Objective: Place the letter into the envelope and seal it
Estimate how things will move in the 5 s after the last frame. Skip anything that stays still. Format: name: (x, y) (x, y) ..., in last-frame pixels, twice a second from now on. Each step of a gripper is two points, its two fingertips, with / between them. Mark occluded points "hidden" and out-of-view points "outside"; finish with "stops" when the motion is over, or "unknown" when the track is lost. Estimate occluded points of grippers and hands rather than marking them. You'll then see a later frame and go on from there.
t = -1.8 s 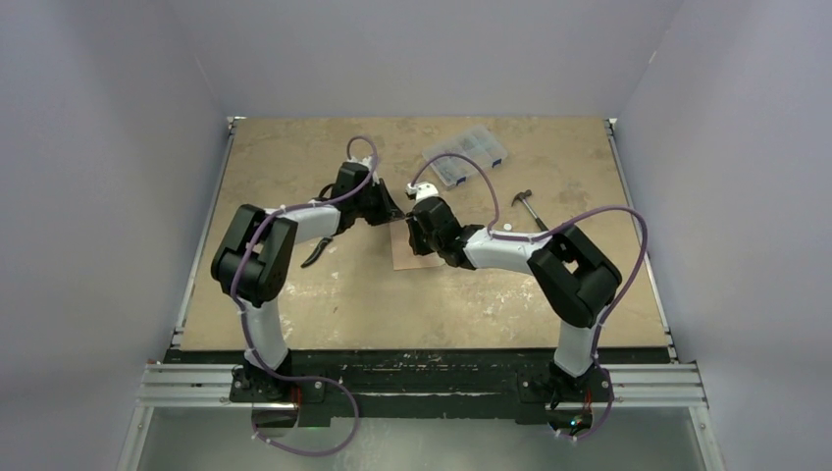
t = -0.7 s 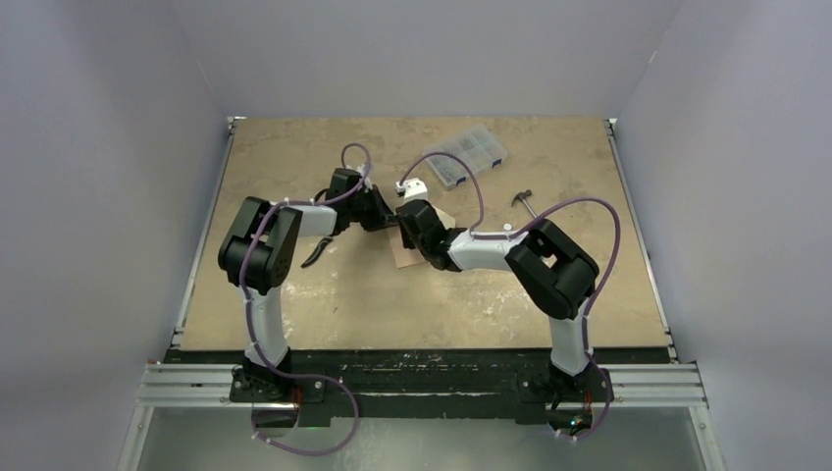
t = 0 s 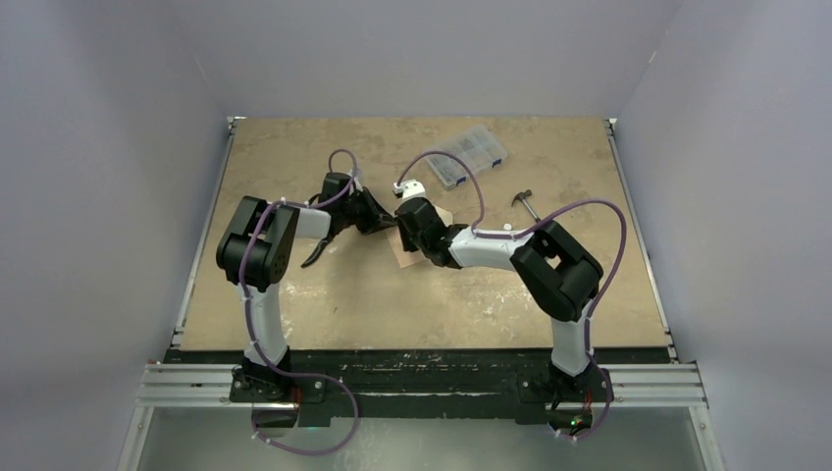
robot's right gripper: (403, 236)/(409, 234) (397, 223)/(402, 222) (407, 232)/(412, 230) (406, 229)/(412, 228) (403, 232)/(409, 230) (406, 239)/(411, 237) (401, 231)/(407, 229) (400, 224)/(405, 223) (405, 232)/(411, 231) (404, 226)/(409, 225) (426, 195)/(431, 194)

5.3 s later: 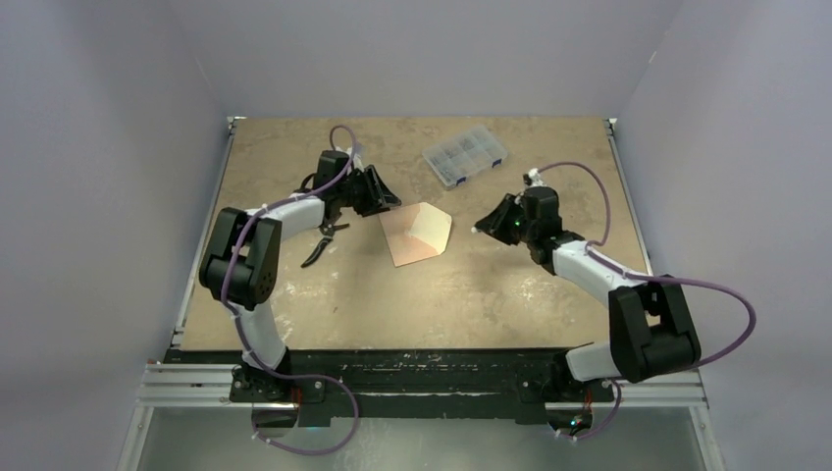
green and white glue stick: (485, 228) (503, 247) (501, 235) (499, 227) (501, 231) (502, 232) (502, 233) (505, 238) (501, 231) (493, 211) (490, 198)
small white glue cap: hidden (507, 226) (501, 220) (497, 217) (497, 216) (497, 216) (497, 216) (497, 216) (494, 212) (490, 204) (486, 191)
robot's left gripper: (391, 207)/(399, 202) (379, 212)/(389, 208) (371, 221)/(384, 217) stops
robot's right gripper: (477, 224)/(481, 226) (497, 244)/(500, 248) (501, 233)/(508, 246) (506, 231)/(511, 238) (505, 230)/(509, 234) (500, 232)/(504, 235) (497, 228)/(501, 231) (498, 230)/(505, 236) (500, 237)/(510, 245) (493, 230)/(500, 237) (485, 198)/(490, 202)

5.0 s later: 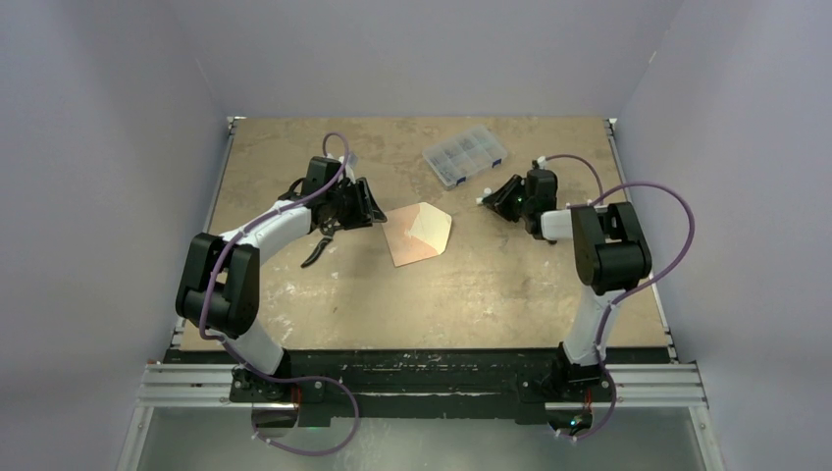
robot's left gripper: (374, 222)/(385, 218) (373, 222)/(385, 218) (376, 225)/(387, 222) (378, 231)/(389, 228) (378, 231)/(388, 228) (378, 231)/(388, 228) (377, 232)/(388, 229) (384, 237)/(389, 236) (388, 233)/(391, 232) stops
robot's right gripper: (485, 200)/(490, 204) (483, 195)/(489, 198) (477, 214)/(481, 216) (474, 207)/(480, 210) (484, 196)/(492, 200) (486, 194)/(495, 198) (481, 200)/(490, 204) (465, 216)/(467, 217) (441, 226)/(442, 226) (418, 219)/(419, 219) (415, 225)/(416, 225)

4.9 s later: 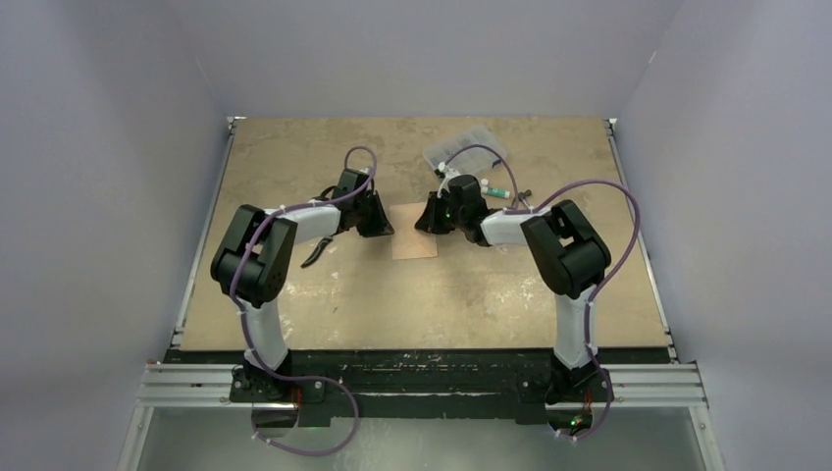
robot's left gripper: (391, 231)/(392, 231) (391, 231)/(392, 230) (398, 209)/(400, 209) (401, 218)/(402, 217) (402, 217)/(403, 216) (397, 215)/(398, 214) (406, 259)/(407, 258) (409, 252)/(410, 251) (405, 256)/(406, 256) stops
robot's right gripper: (416, 226)/(417, 226) (412, 224)/(414, 223) (410, 225)/(412, 224) (411, 229)/(415, 228) (407, 235)/(411, 233) (403, 235)/(411, 233) (407, 234)/(411, 234) stops

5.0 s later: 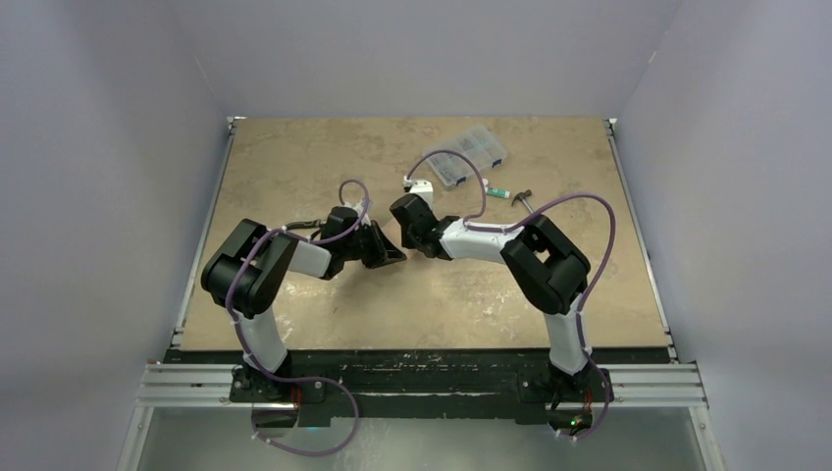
green and white glue stick: (495, 193) (495, 193) (495, 193) (495, 193) (495, 193) hidden hidden (495, 193) (495, 193) (495, 193) (473, 189)
robot's left gripper: (402, 258)/(403, 258) (401, 258)/(402, 257) (401, 258)/(402, 257) (401, 258)/(402, 257) (400, 258)/(401, 257) (398, 255)/(401, 254) (368, 213)/(392, 207) (357, 212)/(387, 208) stops
robot's right gripper: (411, 235)/(416, 235) (424, 234)/(425, 233) (410, 243)/(412, 243) (407, 232)/(410, 232) (409, 228)/(410, 228) (418, 212)/(423, 212) (469, 196)/(491, 194) (492, 197)/(511, 184) (494, 189)/(508, 175) (492, 200)/(502, 189) (500, 199)/(501, 199)

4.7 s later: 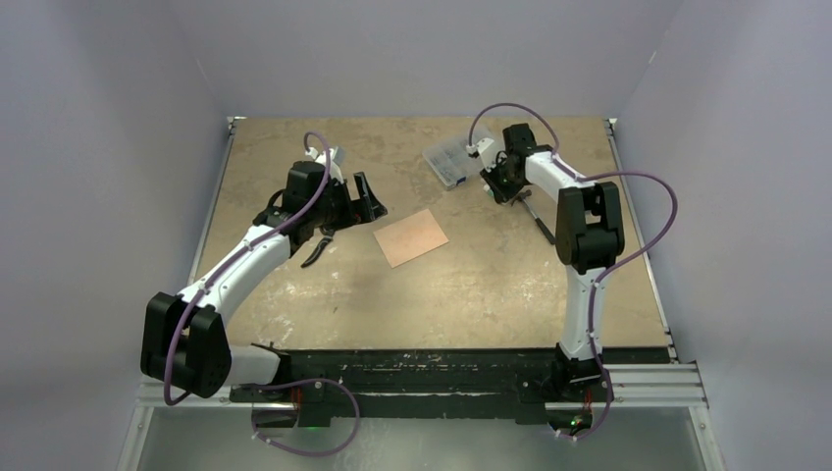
green and white glue stick: (495, 193) (453, 186) (418, 179) (416, 173) (412, 180) (409, 183) (407, 172) (406, 166) (402, 158) (402, 166) (406, 172)
small white glue cap: hidden hidden (413, 168) (412, 160) (407, 168) (402, 170) (397, 153) (393, 145) (389, 137) hidden hidden
robot's left gripper: (356, 216)/(385, 210) (362, 206)/(389, 201) (386, 165)/(405, 173) (406, 164)/(414, 179) (416, 177)/(417, 180) (418, 181)/(418, 184) (413, 159)/(413, 161) (410, 151)/(411, 152) (407, 146)/(408, 147) (399, 162)/(403, 160) (406, 176)/(411, 174)
robot's right gripper: (498, 199)/(501, 197) (486, 194)/(487, 193) (420, 184)/(421, 182) (415, 182)/(415, 180) (408, 197)/(408, 195) (408, 199)/(408, 192) (427, 194)/(423, 188) (414, 178)/(407, 179) (404, 173)/(404, 173) (410, 168)/(410, 167) (418, 157)/(437, 152)

